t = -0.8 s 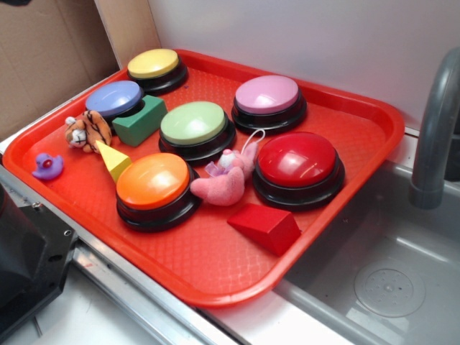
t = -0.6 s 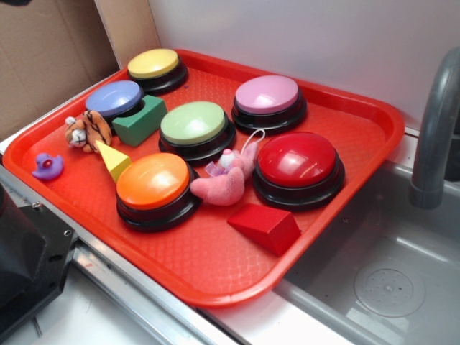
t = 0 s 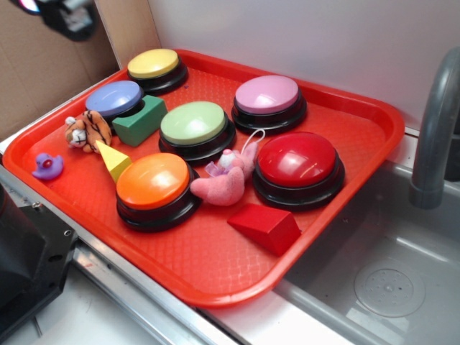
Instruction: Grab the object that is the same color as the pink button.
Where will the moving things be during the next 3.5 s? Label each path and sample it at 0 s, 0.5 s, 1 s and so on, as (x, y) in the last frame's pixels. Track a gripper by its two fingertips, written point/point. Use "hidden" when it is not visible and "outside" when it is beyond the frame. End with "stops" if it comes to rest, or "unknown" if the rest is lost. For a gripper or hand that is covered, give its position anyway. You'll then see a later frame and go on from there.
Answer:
pink plush bunny: (227, 175) (227, 175) (227, 175) (227, 175) (227, 174) (227, 171) (203, 122) (179, 74)
robot's right gripper: (54, 17)/(89, 36) (155, 68)/(186, 95) (207, 128)/(235, 160) (227, 169)/(255, 207) (222, 174)/(248, 201) (222, 179)/(239, 194) (209, 148)/(223, 157) (163, 58)/(177, 60)

